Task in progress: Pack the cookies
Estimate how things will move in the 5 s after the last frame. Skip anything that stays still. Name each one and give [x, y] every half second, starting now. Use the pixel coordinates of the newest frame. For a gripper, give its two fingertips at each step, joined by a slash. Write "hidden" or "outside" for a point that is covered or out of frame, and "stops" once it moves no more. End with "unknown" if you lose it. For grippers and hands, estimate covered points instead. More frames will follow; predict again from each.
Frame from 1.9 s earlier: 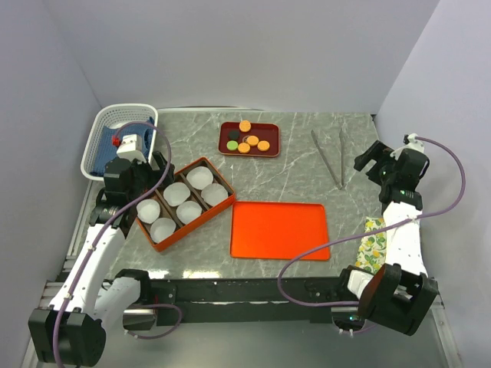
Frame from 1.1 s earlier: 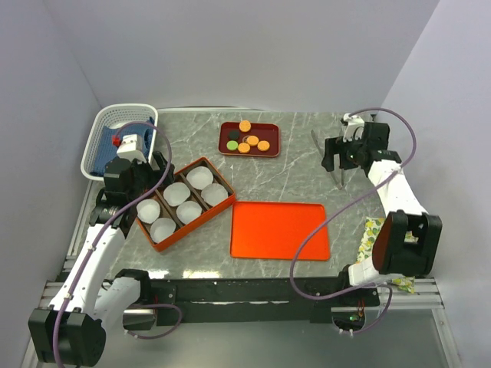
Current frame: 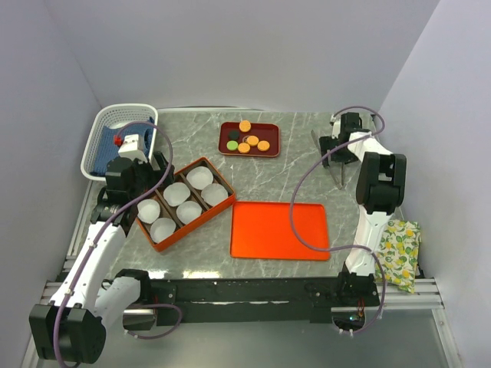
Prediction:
metal tongs: [332, 157] [332, 157] [333, 157] [333, 152] [326, 152] [305, 148] [281, 141] [278, 142] [279, 145] stops
robot's right gripper: [324, 165]/[344, 163] [325, 168]/[344, 165] [329, 167]/[336, 166] [330, 164]/[336, 163] [325, 163]/[334, 161] [308, 163]/[316, 159] [283, 147]/[290, 143] [282, 149]/[289, 145] [284, 151]/[291, 147] [284, 153]/[292, 148] [284, 156]/[293, 151]

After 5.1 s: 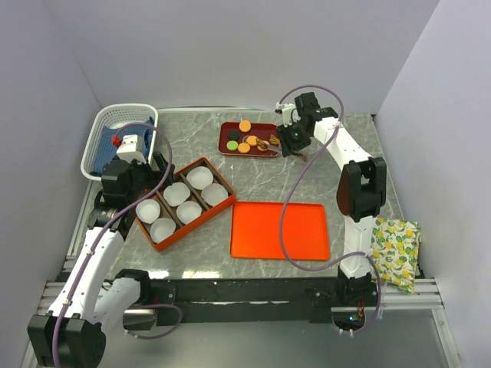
metal tongs: [280, 148] [280, 149] [279, 149] [279, 148] [276, 145] [239, 160] [226, 167] [222, 173] [221, 174] [222, 170] [236, 151]
round orange cookie: [263, 146] [264, 145] [264, 145] [265, 145] [261, 141] [210, 158] [202, 167] [202, 174] [202, 177] stops
robot's right gripper: [284, 156]/[293, 151] [284, 157]/[294, 152] [284, 158]/[292, 153] [284, 156]/[291, 152] [283, 151]/[290, 147] [245, 167]/[250, 160] [230, 176]/[234, 168] [229, 179]/[233, 171] [227, 182]/[234, 171] [228, 178]/[234, 168] [241, 158]/[248, 149]

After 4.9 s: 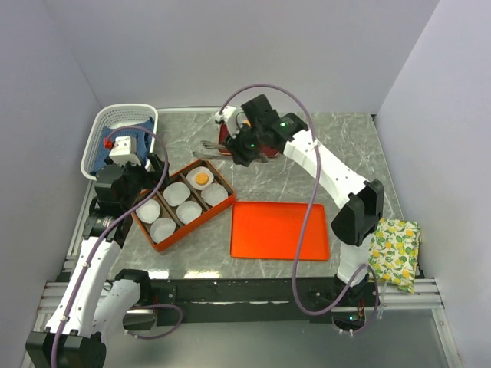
metal tongs: [229, 153] [277, 134] [274, 146] [271, 142] [271, 143] [270, 143] [272, 141] [264, 156] [243, 178] [240, 184] [239, 187]
round orange cookie: hidden [252, 140] [252, 140] [252, 140] [253, 140] [253, 139] [254, 138] [240, 151] [214, 178] [214, 187] [216, 193]
robot's right gripper: [236, 162]/[243, 152] [282, 143]/[290, 137] [279, 155]/[287, 150] [277, 149]/[285, 144] [276, 150]/[284, 145] [276, 152]/[282, 148] [279, 147]/[285, 143] [269, 165]/[274, 159] [251, 184]/[254, 177] [248, 187]/[250, 180] [248, 191]/[250, 184]

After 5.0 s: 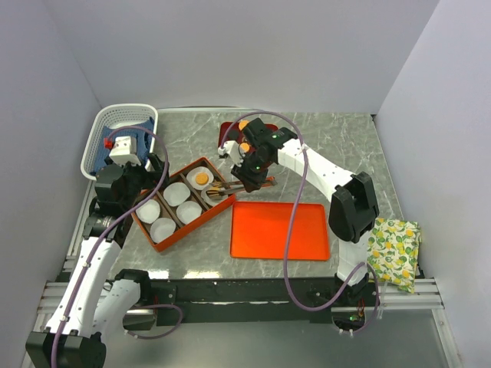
metal tongs: [239, 187] [237, 186] [236, 177] [252, 154] [265, 139] [264, 129] [264, 132] [260, 133] [259, 134] stops
robot's right gripper: [248, 191]/[251, 184] [246, 191]/[250, 181] [243, 183]/[247, 173] [263, 158]/[269, 150] [269, 145]/[278, 140] [268, 136]/[276, 132] [267, 140]/[275, 136] [263, 142]/[272, 137] [260, 141]/[270, 136] stops

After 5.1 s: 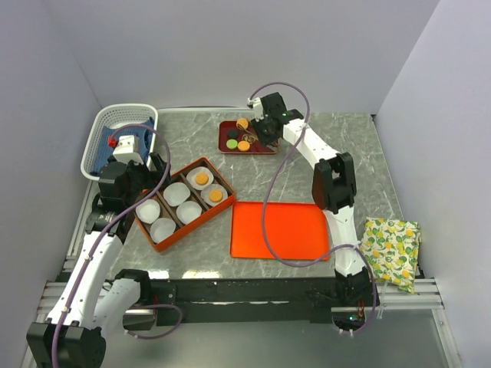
metal tongs: [256, 136] [260, 139] [264, 141] [266, 138] [264, 141] [251, 152] [223, 172] [206, 191] [203, 189] stops
round orange cookie: [242, 123] [245, 130] [248, 131] [249, 128] [245, 131] [225, 142] [191, 166] [175, 191] [174, 190] [176, 194] [176, 196]
robot's right gripper: [261, 144]/[268, 140] [264, 146]/[271, 142] [270, 151]/[277, 147] [271, 145]/[277, 141] [270, 147]/[277, 143] [254, 158]/[260, 153] [229, 180]/[234, 173] [214, 196]/[218, 188] [211, 195]/[214, 187] [211, 198]/[215, 189] [210, 199]/[215, 189]

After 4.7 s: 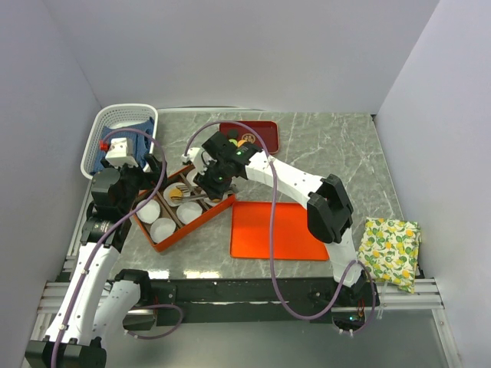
metal tongs: [202, 192] [202, 190] [205, 183] [228, 158] [250, 135] [253, 131] [252, 131] [251, 132] [249, 134] [247, 137] [248, 138]
robot's right gripper: [210, 198]/[215, 189] [210, 199]/[215, 188] [211, 190]/[215, 179] [233, 167]/[239, 158] [259, 133]/[268, 127] [257, 142]/[265, 137] [255, 141]/[263, 137] [254, 141]/[262, 136] [253, 142]/[261, 136] [251, 147]/[260, 142] [252, 146]/[258, 142]

